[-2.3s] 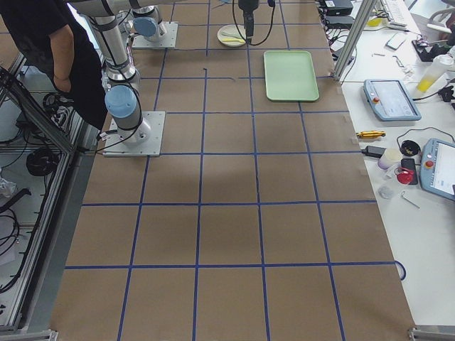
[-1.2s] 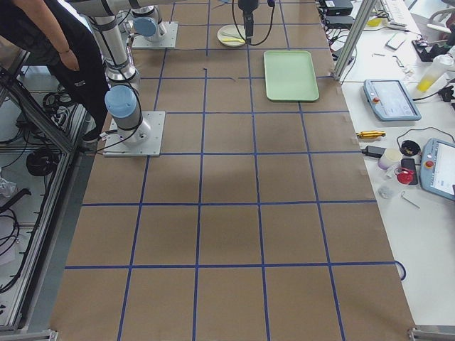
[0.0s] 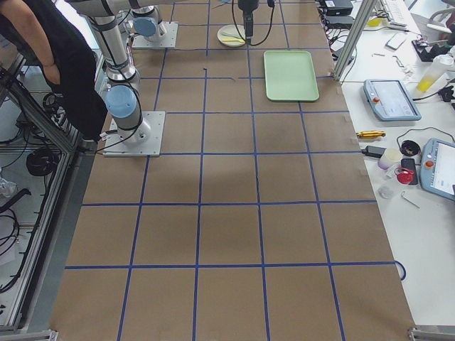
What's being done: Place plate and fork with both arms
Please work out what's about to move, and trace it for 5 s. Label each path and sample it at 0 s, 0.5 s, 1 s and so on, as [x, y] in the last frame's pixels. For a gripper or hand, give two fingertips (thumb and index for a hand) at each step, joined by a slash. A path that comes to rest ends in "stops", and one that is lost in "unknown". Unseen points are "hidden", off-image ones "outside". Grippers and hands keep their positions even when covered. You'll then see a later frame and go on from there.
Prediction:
cream round plate: [232, 35] [232, 35] [232, 35] [232, 35] [232, 35] [232, 35] [232, 35] [235, 34] [240, 32] [247, 30] [255, 27]
yellow plastic fork: [231, 40] [231, 40] [231, 40] [231, 40] [231, 40] [231, 40] [231, 40] [235, 39] [240, 37] [247, 35] [255, 32]
pale green spoon: [230, 34] [230, 34] [230, 34] [230, 34] [230, 34] [230, 34] [230, 34] [234, 33] [239, 32] [246, 29] [253, 27]
person's hand: [59, 80]/[58, 86] [65, 97]/[64, 102] [72, 113]/[71, 119] [75, 125]/[74, 130] [67, 123]/[66, 129] [61, 123]/[60, 129] [59, 127]/[58, 132] [55, 133]/[54, 138] [50, 141]/[48, 146] outside outside
robot's left gripper: outside outside/[240, 1] [236, 5]/[237, 14] [235, 11]/[236, 19] [233, 21]/[233, 26] [232, 24]/[233, 27] [233, 26]/[233, 27] [233, 25]/[233, 26] [237, 23]/[237, 23] [245, 18]/[245, 18] [254, 18]/[254, 19]

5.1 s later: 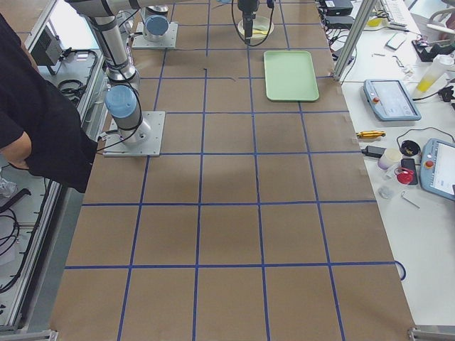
cream round plate: [256, 27] [271, 39] [286, 52] [294, 61] [294, 68] [294, 73] stops
yellow plastic fork: [256, 32] [271, 45] [286, 57] [293, 67] [293, 74] [293, 78] stops
pale green spoon: [255, 26] [269, 39] [284, 51] [291, 61] [291, 68] [291, 72] stops
robot's left gripper: [256, 19]/[256, 20] [270, 29]/[271, 29] [283, 41]/[283, 41] [288, 52]/[288, 52] [287, 59]/[287, 59] [287, 61]/[287, 61] [287, 63]/[289, 63] [286, 58]/[289, 60] [283, 42]/[287, 46] [267, 9]/[270, 17] outside

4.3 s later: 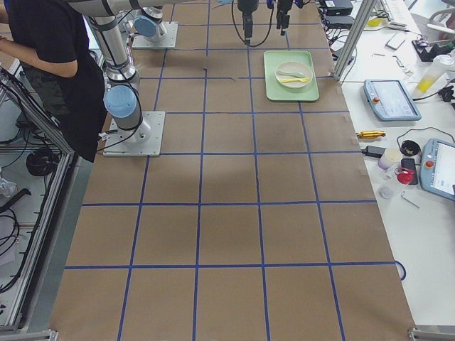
robot's left gripper: [275, 24]/[279, 30] outside/[263, 5] outside outside stops
robot's right gripper: [246, 31]/[247, 44] [245, 31]/[247, 45] [246, 34]/[247, 47] [253, 39]/[254, 52] [272, 52]/[274, 65] [287, 60]/[290, 73] [288, 69]/[291, 81] [288, 75]/[290, 82] [286, 77]/[288, 84] [287, 79]/[288, 84] [288, 76]/[289, 79]

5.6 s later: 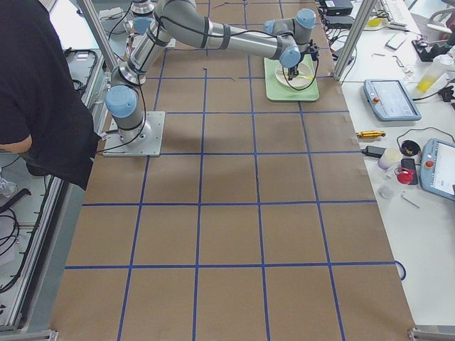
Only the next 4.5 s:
yellow plastic fork: [294, 77] [293, 84] [292, 90] [291, 94] stops
robot's right gripper: [289, 77]/[290, 80] [287, 87]/[288, 91] [285, 90]/[286, 94] [284, 90]/[285, 95] [285, 82]/[288, 95] [278, 56]/[281, 71] [265, 38]/[266, 52] [251, 45]/[251, 59] [245, 49]/[244, 62] [240, 39]/[242, 52]

